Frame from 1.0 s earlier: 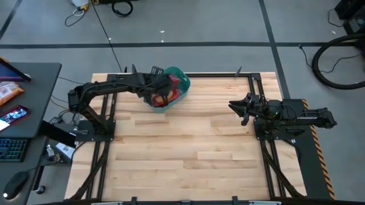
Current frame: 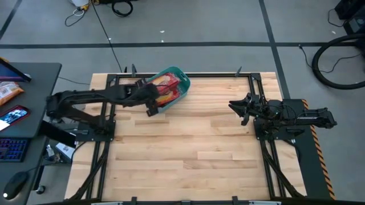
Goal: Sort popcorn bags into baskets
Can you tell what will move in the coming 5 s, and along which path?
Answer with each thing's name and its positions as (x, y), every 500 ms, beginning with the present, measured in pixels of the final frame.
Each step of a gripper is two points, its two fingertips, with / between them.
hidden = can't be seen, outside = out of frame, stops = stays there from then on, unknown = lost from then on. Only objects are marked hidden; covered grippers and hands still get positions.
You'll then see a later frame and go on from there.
robot's left gripper: (156, 94)/(157, 97) (165, 102)/(166, 104) (157, 101)/(158, 103) (148, 103)/(148, 104) (144, 105)/(144, 105) (140, 109)/(140, 109) (142, 114)/(142, 115) stops
robot's right gripper: (229, 105)/(229, 102) (229, 105)/(229, 102) (231, 101)/(231, 99) (232, 101)/(232, 98) (237, 101)/(236, 99) (236, 104)/(236, 101) (232, 107)/(231, 104) stops

